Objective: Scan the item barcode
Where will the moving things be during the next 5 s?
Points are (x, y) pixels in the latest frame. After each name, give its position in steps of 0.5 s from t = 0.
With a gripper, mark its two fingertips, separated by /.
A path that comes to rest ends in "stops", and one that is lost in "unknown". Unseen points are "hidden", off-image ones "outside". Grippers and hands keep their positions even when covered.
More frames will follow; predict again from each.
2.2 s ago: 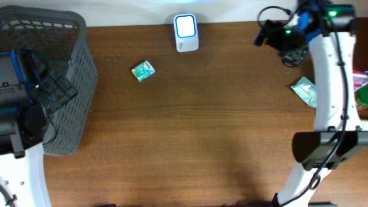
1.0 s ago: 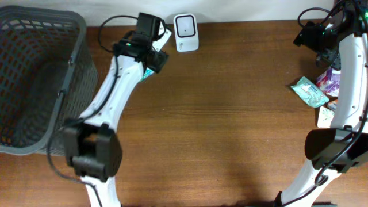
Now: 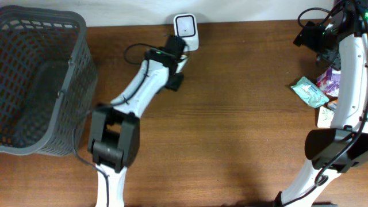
small teal tissue pack: hidden hidden (226, 115) (225, 115) (206, 105) hidden hidden (191, 113) (196, 115) (200, 118) (200, 118)
robot's left gripper: (167, 81)/(169, 82) (211, 107)/(229, 110) (206, 115)/(224, 115) (219, 117)/(230, 117) (207, 113)/(207, 113) (165, 101)/(167, 102) (201, 104)/(201, 104) (183, 102)/(183, 102) (215, 118)/(215, 118) (142, 78)/(170, 83) (133, 78)/(160, 81)
robot's right gripper: (299, 44)/(326, 62) (299, 44)/(326, 61) (299, 44)/(326, 61) (299, 44)/(326, 61) (299, 44)/(326, 61) (299, 44)/(326, 61) (299, 44)/(326, 61) (299, 44)/(326, 61) (299, 44)/(326, 61) (299, 44)/(326, 61) (240, 84)/(265, 96)

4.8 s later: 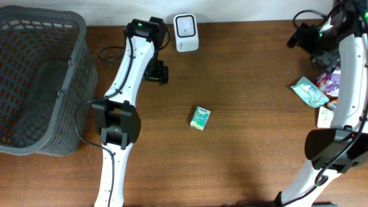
small teal tissue pack: (200, 118) (200, 118) (198, 118) (190, 109) (184, 87) (192, 75) hidden (187, 31) hidden hidden hidden
robot's left gripper: (132, 81)/(159, 84) (122, 78)/(149, 78) (120, 76)/(147, 75) stops
robot's right gripper: (286, 48)/(310, 66) (210, 109)/(219, 112) (198, 118)/(205, 122) (194, 107)/(194, 106) (195, 74)/(195, 73) (196, 78)/(196, 78) (202, 22)/(202, 22) (190, 32)/(190, 31) (200, 16)/(200, 16) (197, 18)/(197, 18) (202, 8)/(202, 8)

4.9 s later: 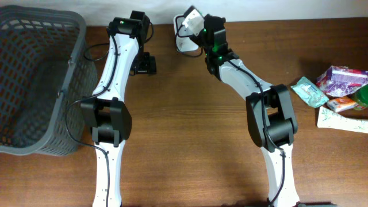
small teal tissue pack: hidden hidden hidden hidden (353, 104) (344, 106) stops
robot's right gripper: (199, 14)/(199, 14) (199, 21)/(199, 21) (206, 15)/(206, 15) (328, 74)/(328, 74) (352, 100)/(356, 103) (359, 79)/outside (291, 137)/(318, 157) (279, 130)/(306, 146) (256, 128)/(284, 125) (255, 125)/(285, 120) (256, 126)/(286, 123)

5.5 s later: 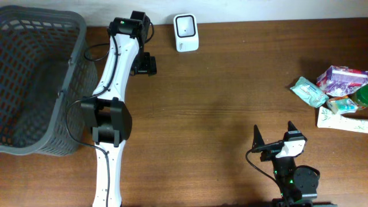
robot's left gripper: (121, 75)/(147, 74) (120, 73)/(147, 72) (121, 85)/(152, 83) (115, 120)/(148, 122) (117, 128)/(147, 134) (90, 134)/(121, 131) (86, 135)/(118, 132) stops

